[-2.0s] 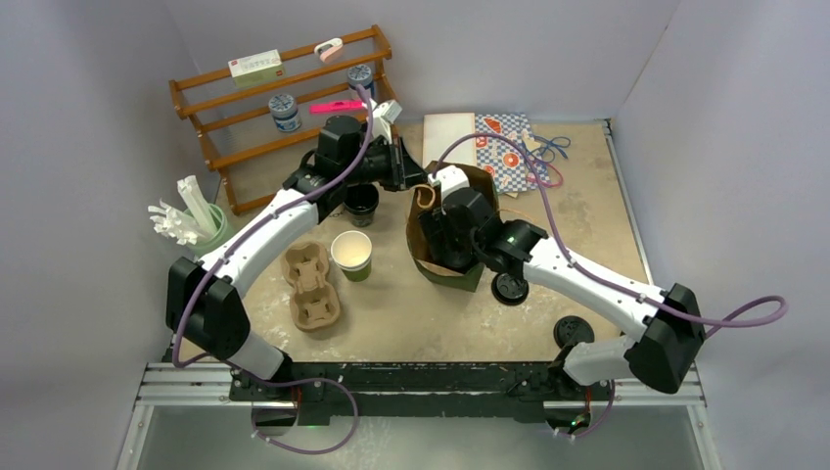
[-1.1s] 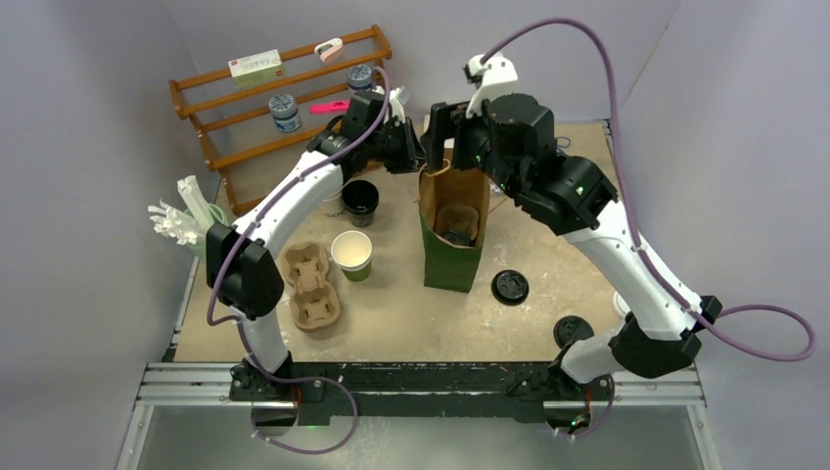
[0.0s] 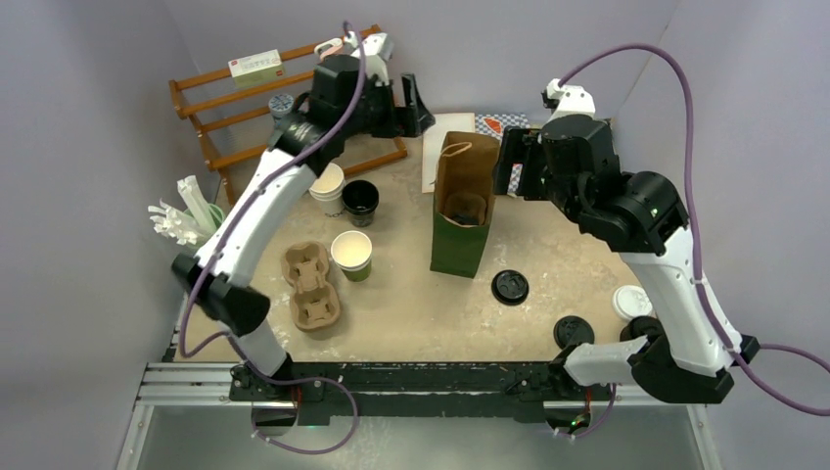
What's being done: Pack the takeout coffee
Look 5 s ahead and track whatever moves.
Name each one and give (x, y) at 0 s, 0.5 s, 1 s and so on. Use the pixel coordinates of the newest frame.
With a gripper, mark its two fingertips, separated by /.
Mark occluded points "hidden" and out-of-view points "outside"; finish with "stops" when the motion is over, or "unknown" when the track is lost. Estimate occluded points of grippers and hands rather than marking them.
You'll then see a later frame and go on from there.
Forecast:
green paper cup: (351, 254) (351, 254) (351, 254) (353, 253) (358, 248) (364, 245) (371, 250) (374, 253) (367, 248) (354, 232) (335, 214)
green paper cup: (353, 258) (353, 258) (353, 258) (354, 257) (360, 253) (365, 252) (372, 258) (376, 262) (369, 260) (365, 263) (360, 268)
robot's left gripper: (399, 118)/(433, 119) (314, 194)/(353, 193) (322, 233)/(347, 230) (332, 247)/(344, 245) (336, 240)/(338, 240) (347, 236)/(348, 236) (356, 244)/(358, 244) (355, 243)/(357, 242) (345, 241)/(347, 241) (330, 222)/(332, 222) (310, 203)/(312, 203)
robot's right gripper: (496, 168)/(539, 169) (499, 201)/(534, 204) (501, 256)/(527, 261) (497, 263)/(521, 268) (489, 260)/(511, 264) (425, 270)/(449, 262) (386, 310)/(407, 275) (366, 289)/(392, 258) (356, 275)/(377, 255) (354, 279)/(374, 260) (357, 289)/(376, 271)

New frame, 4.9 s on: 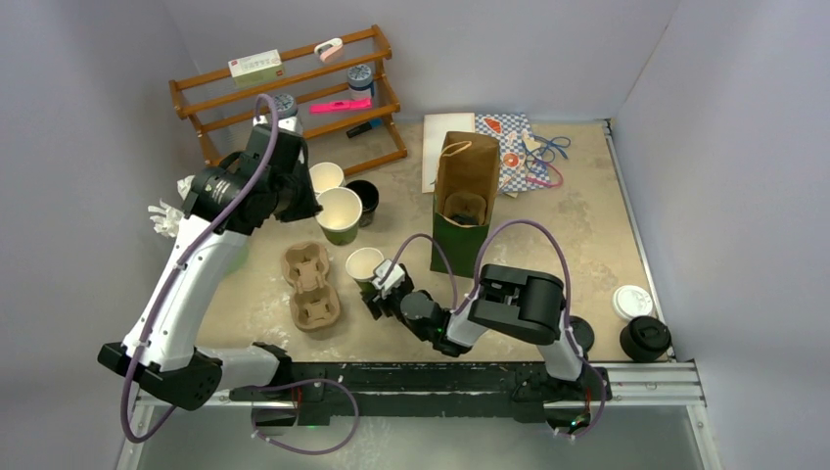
green paper bag: (464, 204) (464, 204) (464, 204) (464, 204) (464, 204) (464, 204) (454, 200) (424, 189) (416, 186) stops
green paper cup: (338, 214) (326, 212) (323, 214) (337, 218) (368, 242) (399, 267) (416, 284) (408, 289) (420, 292) (440, 293) (445, 293)
green paper cup: (366, 270) (343, 264) (346, 269) (349, 269) (349, 269) (349, 269) (349, 269) (349, 269) hidden hidden hidden
robot's left gripper: (316, 208)/(318, 208) (302, 206)/(303, 206) (299, 208)/(301, 208) (315, 213)/(317, 212) (374, 256)/(375, 256) (410, 273)/(412, 273) (397, 273)/(398, 273) (387, 278)/(388, 279) (404, 280)/(406, 280) (425, 280)/(427, 281) (422, 280)/(437, 286)
robot's right gripper: (361, 290)/(381, 273) (337, 283)/(357, 266) (341, 289)/(369, 266) (366, 319)/(390, 290) (412, 320)/(440, 299) (478, 285)/(487, 285) (480, 269)/(480, 269) (424, 237)/(425, 237) (464, 245)/(498, 255) (503, 273)/(538, 288) (498, 279)/(529, 292)

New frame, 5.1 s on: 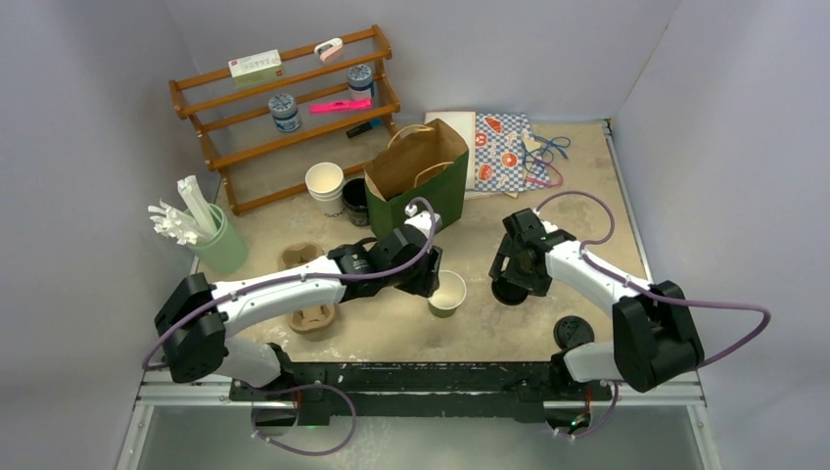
black plastic lid: (510, 287) (510, 287) (503, 280) (487, 261) (457, 277) (449, 289) (444, 289) stops
robot's left gripper: (420, 278)/(437, 284) (408, 272)/(425, 277) (400, 275)/(417, 279) (399, 280)/(415, 285) (402, 285)/(412, 286) (410, 293)/(416, 293) (412, 299)/(416, 299) (413, 301)/(417, 301) (417, 301)/(421, 301) (414, 298)/(418, 299) (405, 283)/(413, 283)
robot's right gripper: (497, 278)/(528, 291) (498, 279)/(525, 290) (501, 281)/(528, 291) (478, 255)/(507, 257) (446, 277)/(473, 270) (438, 290)/(463, 280) (431, 292)/(456, 278) stops

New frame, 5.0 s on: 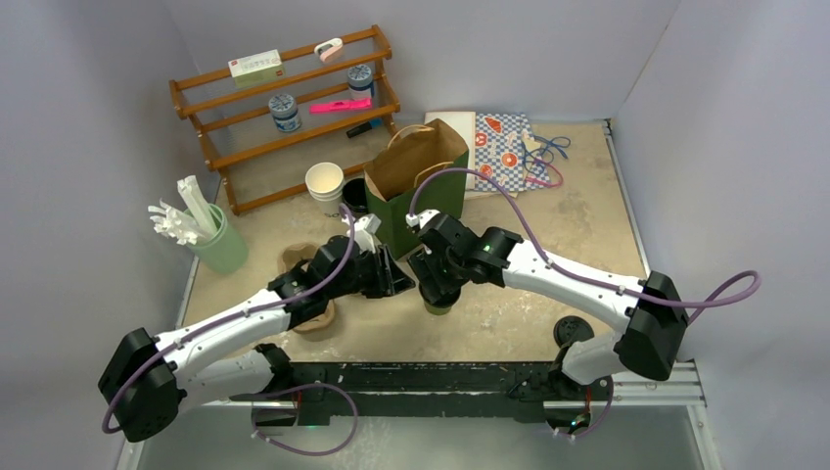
robot's right gripper: (427, 293)/(451, 277) (427, 294)/(450, 277) (427, 294)/(451, 278) (427, 294)/(451, 278) (426, 297)/(448, 280) (427, 296)/(449, 279) (439, 307)/(459, 287) (446, 316)/(456, 288) (433, 314)/(436, 284) stops

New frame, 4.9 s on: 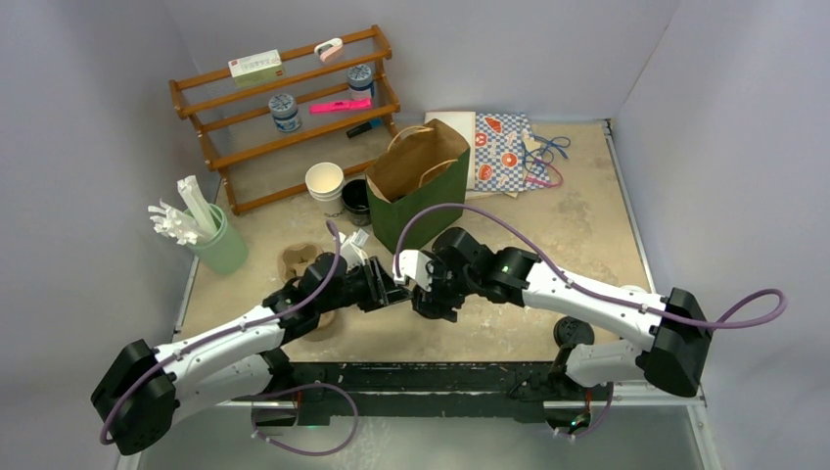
green paper cup: (432, 300) (431, 299) (430, 298) (428, 297) (428, 297) (430, 299) (439, 298) (450, 295) (461, 292) stops
black plastic lid: (432, 297) (431, 296) (430, 295) (428, 294) (428, 293) (430, 295) (440, 293) (452, 289) (464, 285) stops
robot's left gripper: (405, 296)/(411, 294) (406, 293)/(412, 291) (408, 291)/(413, 289) (407, 292)/(412, 290) (408, 295)/(413, 292) (408, 296)/(412, 293) (395, 294)/(408, 290) (390, 286)/(405, 283) (397, 271)/(411, 269) (424, 274)/(433, 272) (432, 276)/(439, 274)
robot's right gripper: (429, 314)/(432, 284) (429, 314)/(432, 285) (428, 313)/(432, 284) (427, 313)/(430, 284) (427, 313)/(430, 284) (426, 313)/(430, 284) (421, 310)/(437, 286) (454, 288)/(484, 282) (459, 279)/(489, 283) (448, 280)/(478, 282) (445, 278)/(474, 278)

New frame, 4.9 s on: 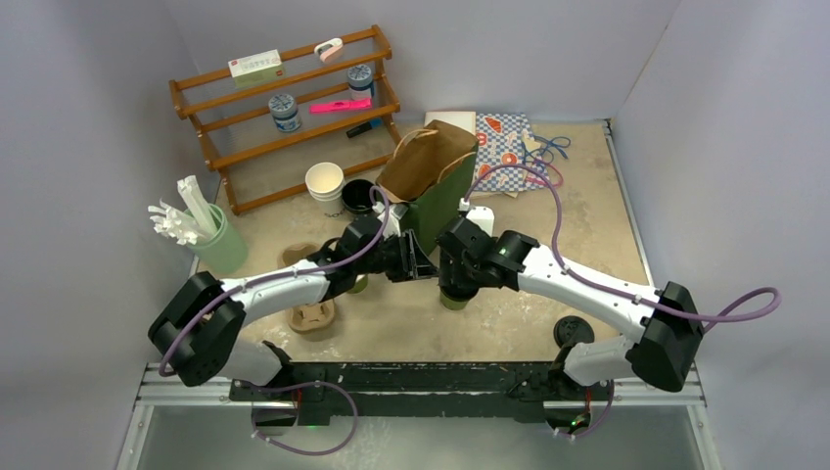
green paper bag: (427, 187) (431, 186) (428, 189) (427, 191) (427, 191) (431, 198) (444, 234) (446, 236) (442, 230) (444, 245) (446, 249)
green paper cup: (456, 288) (458, 288) (473, 272) hidden hidden hidden (479, 186) (471, 218) (466, 247) (469, 240) (475, 249)
black plastic lid: (459, 282) (459, 282) (476, 268) (496, 240) hidden hidden (493, 187) (485, 218) (478, 244) (476, 238) (481, 247)
coffee cup with black lid: hidden (419, 213) (417, 213) (416, 213) (416, 213) (419, 220) (428, 255) (424, 256) (423, 251) (433, 267) (432, 267)
robot's left gripper: (432, 275)/(440, 273) (432, 279)/(439, 278) (410, 269)/(426, 268) (374, 181)/(398, 181) (384, 155)/(410, 159) (411, 168)/(412, 169) (428, 203)/(429, 203) (425, 208)/(426, 209) (419, 216)/(419, 217) (430, 226)/(431, 227) (439, 228)/(439, 228)
robot's right gripper: (445, 278)/(474, 278) (445, 279)/(475, 278) (455, 273)/(485, 272) (484, 230)/(518, 231) (505, 193)/(543, 193) (521, 176)/(561, 174) (507, 167)/(547, 159) (466, 231)/(496, 214) (463, 252)/(492, 238) (455, 237)/(485, 224) (470, 252)/(499, 240)

